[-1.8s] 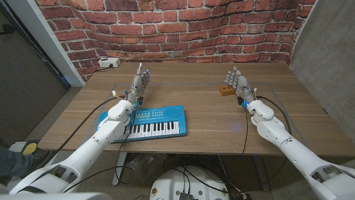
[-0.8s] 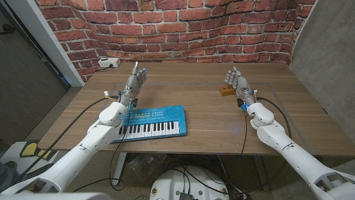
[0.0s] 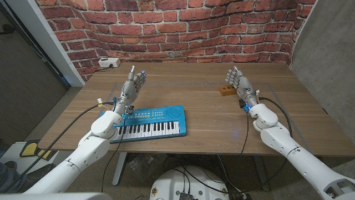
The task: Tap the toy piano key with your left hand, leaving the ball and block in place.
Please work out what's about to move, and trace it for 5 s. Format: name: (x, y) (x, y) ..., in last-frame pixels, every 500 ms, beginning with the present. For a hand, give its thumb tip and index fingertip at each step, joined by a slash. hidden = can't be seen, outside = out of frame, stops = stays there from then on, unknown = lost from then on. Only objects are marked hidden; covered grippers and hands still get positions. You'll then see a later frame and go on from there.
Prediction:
left robot hand: (134, 66)/(144, 72) (130, 71)/(141, 76) (125, 76)/(137, 81) (123, 82)/(136, 86) (120, 89)/(134, 91) (118, 96)/(133, 96) (114, 104)/(129, 103) (115, 109)/(127, 107) (119, 112)/(127, 109) (123, 114)/(127, 110) (129, 116)/(127, 111)

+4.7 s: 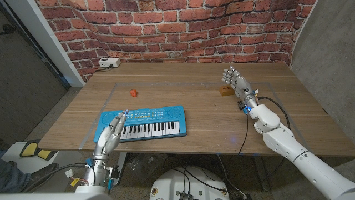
left robot hand: (125, 116)/(127, 111) (131, 116)/(128, 111) (138, 117)/(128, 112) (141, 118)/(128, 111) (143, 119)/(129, 112) (145, 122)/(130, 115) (147, 124)/(131, 119) (150, 126)/(134, 124) (152, 128)/(135, 126) (152, 130)/(135, 128) (153, 131)/(137, 130)

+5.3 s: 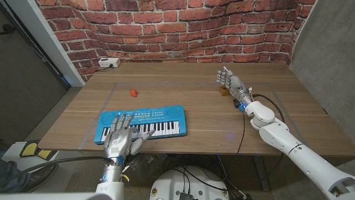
left robot hand: (154, 131)/(138, 131) (155, 131)/(139, 131) (157, 132)/(141, 133) stops

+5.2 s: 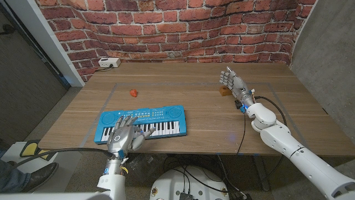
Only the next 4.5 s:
left robot hand: (155, 128)/(142, 131) (153, 125)/(139, 124) (153, 122)/(138, 111) (153, 118)/(139, 105) (152, 111)/(141, 101) (151, 98)/(143, 92) (149, 86)/(145, 84) (149, 76)/(146, 78) (148, 69)/(149, 73) (149, 62)/(151, 66)
right robot hand: (227, 67)/(221, 72) (229, 67)/(222, 72) (230, 68)/(224, 73) (230, 67)/(224, 72) (230, 66)/(223, 71) (229, 65)/(223, 69) (230, 63)/(224, 67) (234, 61)/(227, 65) (238, 60)/(230, 63) (239, 60)/(231, 63)

